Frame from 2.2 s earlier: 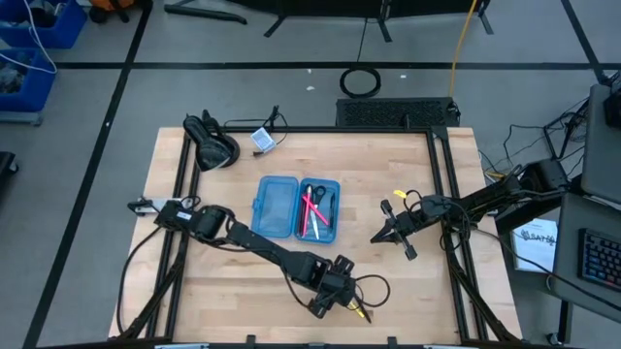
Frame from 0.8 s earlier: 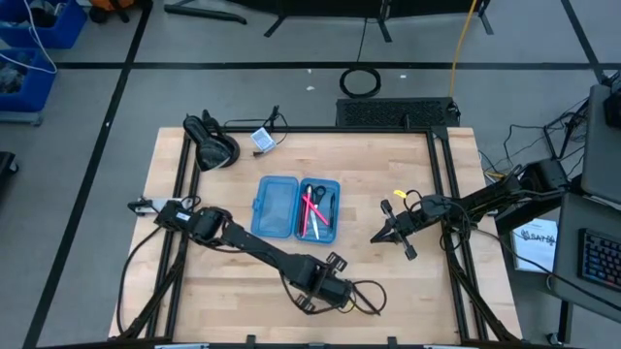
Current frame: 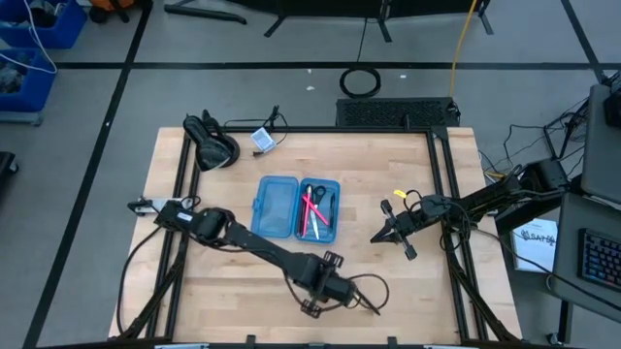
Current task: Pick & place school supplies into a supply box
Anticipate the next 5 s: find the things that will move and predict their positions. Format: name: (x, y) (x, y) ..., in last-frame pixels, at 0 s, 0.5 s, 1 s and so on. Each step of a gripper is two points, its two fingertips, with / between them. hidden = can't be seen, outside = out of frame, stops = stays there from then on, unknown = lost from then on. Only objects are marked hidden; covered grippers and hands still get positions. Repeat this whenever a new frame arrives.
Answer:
yellow pen: (340, 289) (341, 288) (340, 286) (337, 283) (334, 280) stops
robot's left gripper: (332, 282)/(329, 289) (329, 275)/(325, 285) (322, 280)/(320, 282) (324, 279)/(323, 281) (324, 276)/(322, 278) (322, 271)/(322, 272) (317, 271)/(317, 271) (293, 252)/(293, 252) (277, 228)/(277, 230) stops
robot's right gripper: (372, 241)/(372, 241) (372, 241)/(372, 241) (372, 241)/(372, 241) (372, 241)/(372, 241) (372, 241)/(372, 241) (372, 241)/(372, 241) (372, 241)/(372, 241) (358, 246)/(358, 246) (340, 252)/(340, 252) (314, 260)/(314, 258) (310, 265)/(314, 254)

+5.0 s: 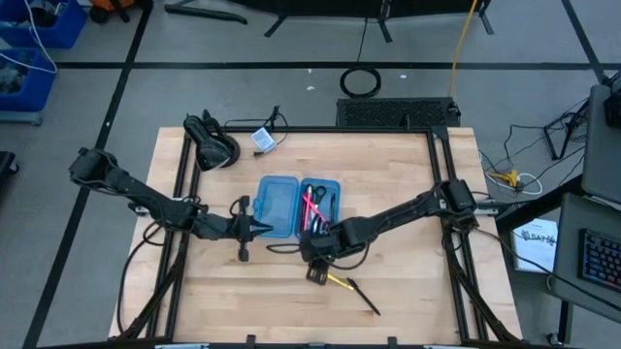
yellow pen: (333, 278) (333, 278) (333, 278) (334, 278) (332, 278) (323, 281) (314, 285) (307, 286) stops
robot's left gripper: (273, 227)/(273, 229) (273, 227)/(273, 229) (273, 226)/(273, 229) (273, 226)/(273, 229) (273, 226)/(273, 229) (273, 226)/(273, 229) (272, 226)/(272, 229) (271, 227)/(271, 230) (271, 231)/(271, 233) (272, 239)/(272, 242) (276, 279)/(276, 279)
robot's right gripper: (310, 263)/(314, 252) (313, 270)/(318, 260) (321, 278)/(327, 269) (334, 274)/(337, 267) (335, 269)/(336, 267) (322, 268)/(323, 266) (316, 268)/(316, 268) (313, 259)/(313, 259) (315, 250)/(315, 250) (338, 218)/(338, 218) (356, 220)/(356, 220)

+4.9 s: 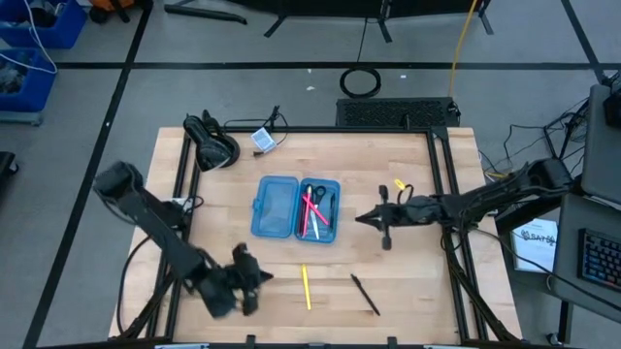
yellow pen: (306, 287) (306, 287) hidden (306, 287) (306, 287) (307, 287) (294, 293) stops
robot's left gripper: (274, 275)/(274, 275) (292, 306)/(292, 306) (306, 283)/(308, 283) (300, 273)/(315, 277) (295, 270)/(309, 272) (293, 271)/(301, 273) (294, 272)/(298, 273) (293, 269)/(306, 274) (285, 276)/(300, 281) (287, 280)/(296, 284) (290, 282)/(296, 284)
robot's right gripper: (353, 217)/(353, 217) (371, 219)/(371, 219) (371, 219)/(371, 219) (372, 225)/(372, 225) stops

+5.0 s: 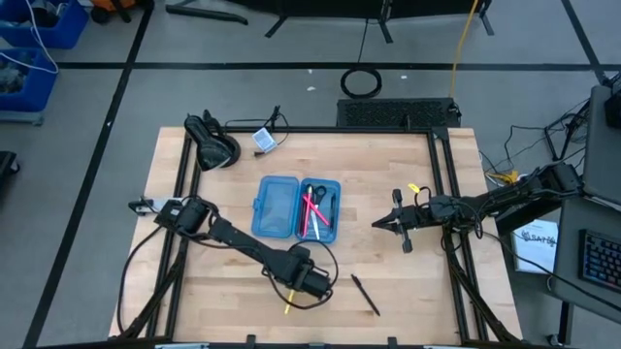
yellow pen: (292, 293) (291, 290) (291, 285) (292, 278) hidden (312, 207) (309, 212) (305, 212) stops
robot's left gripper: (290, 282)/(296, 284) (294, 278)/(297, 279) (296, 270)/(299, 272) (298, 264)/(301, 266) (308, 228)/(311, 229) (316, 190)/(319, 191) (308, 202)/(311, 202) (305, 199)/(308, 200) (304, 203)/(307, 204) (304, 202)/(314, 206) (295, 213)/(300, 219)

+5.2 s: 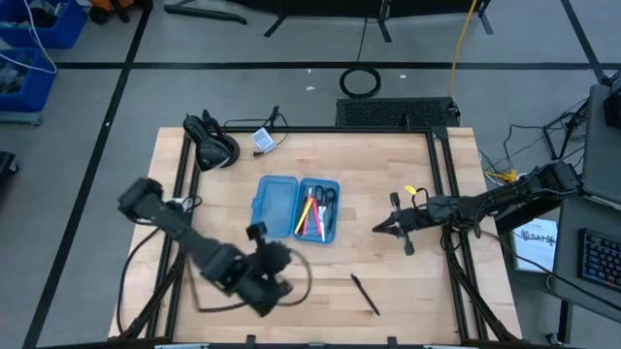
robot's left gripper: (291, 245)/(292, 246) (287, 232)/(287, 232) (263, 226)/(263, 226) (260, 212)/(260, 214) stops
robot's right gripper: (373, 230)/(373, 230) (374, 225)/(374, 225) (372, 223)/(372, 223) (369, 210)/(369, 210) (343, 260)/(343, 260) (338, 300)/(338, 300) (350, 287)/(350, 287) (350, 285)/(360, 277) (353, 287)/(360, 281) (363, 281)/(366, 279) (355, 280)/(357, 279)

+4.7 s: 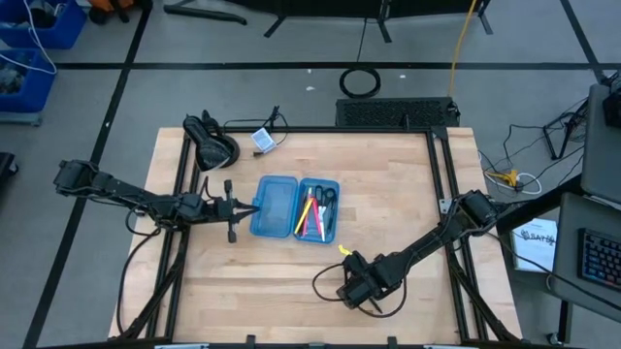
black pen: (368, 294) (365, 291) (365, 290) (363, 288) (364, 285) (364, 279) (359, 274) (318, 265) (313, 221) (312, 207) (313, 207)
robot's right gripper: (365, 279)/(367, 278) (353, 275)/(353, 275) (352, 277)/(353, 277) (355, 277)/(360, 273) (369, 267)/(372, 265) (362, 269)/(363, 268) (350, 267)/(350, 266) (311, 255)/(311, 255) (306, 188)/(307, 188) (309, 195)/(310, 195) (317, 198)/(318, 197)

